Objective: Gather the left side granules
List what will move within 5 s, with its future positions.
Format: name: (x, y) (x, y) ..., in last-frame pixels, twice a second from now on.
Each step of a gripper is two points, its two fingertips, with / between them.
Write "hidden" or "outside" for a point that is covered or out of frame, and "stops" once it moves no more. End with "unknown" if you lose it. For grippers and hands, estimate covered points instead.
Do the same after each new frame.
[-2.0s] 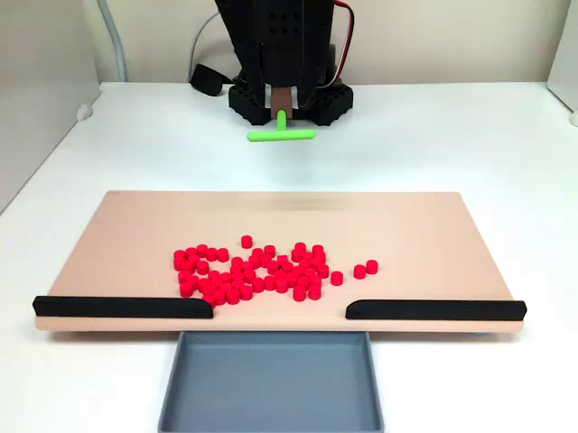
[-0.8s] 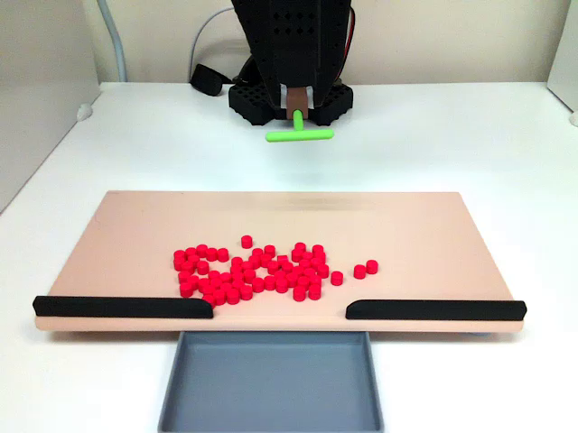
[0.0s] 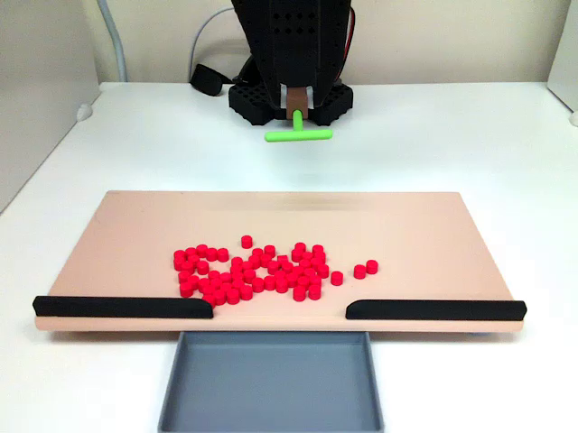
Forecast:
green T-shaped pusher with brown handle: (298, 118) (303, 118) (305, 120) (305, 124) (316, 127) (342, 140) (373, 165) (400, 177) (426, 192) (431, 208) (442, 226)
gripper: (285, 106)/(297, 106) (291, 106)/(303, 106) (297, 106)/(309, 106) (292, 107)/(304, 107) (313, 112)/(324, 113) (353, 120)/(363, 122) (399, 143)/(409, 147) (440, 154)/(448, 159) (454, 174)/(460, 180) (470, 191)/(475, 197) (477, 211)/(481, 218)

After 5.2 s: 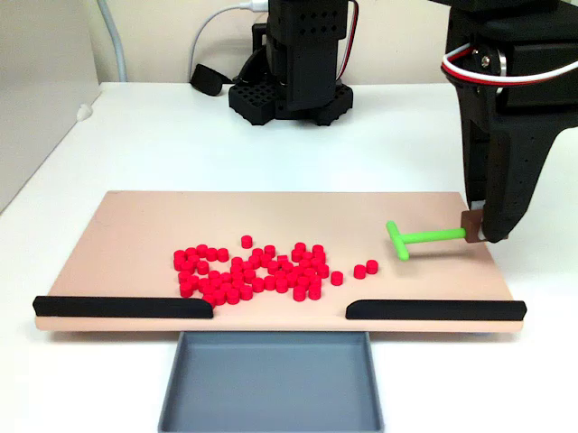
green T-shaped pusher with brown handle: (448, 235) (443, 239) (438, 245) (441, 258) (436, 262) (434, 263) (426, 265) (409, 267) (390, 270) (376, 272) (377, 270)
gripper: (484, 219)/(488, 226) (476, 227)/(480, 234) (472, 231)/(476, 239) (478, 246)/(482, 254) (466, 253)/(470, 261) (462, 257)/(465, 265) (447, 262)/(449, 270) (429, 265)/(431, 274) (414, 268)/(415, 277) (399, 271)/(400, 280) (395, 270)/(396, 279)

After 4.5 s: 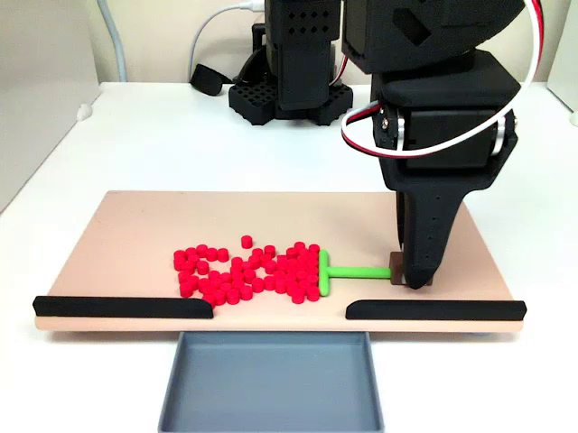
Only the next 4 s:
green T-shaped pusher with brown handle: (376, 272) (377, 270) (379, 268) (358, 191) (336, 115) (286, 117) (275, 123) (284, 132) (284, 132)
gripper: (399, 271)/(400, 280) (395, 270)/(396, 279) (421, 260)/(422, 269) (478, 174)/(485, 181) (341, 95)/(353, 97) (279, 104)/(291, 105) (267, 115)/(279, 115) (273, 116)/(285, 115) (273, 116)/(285, 115)

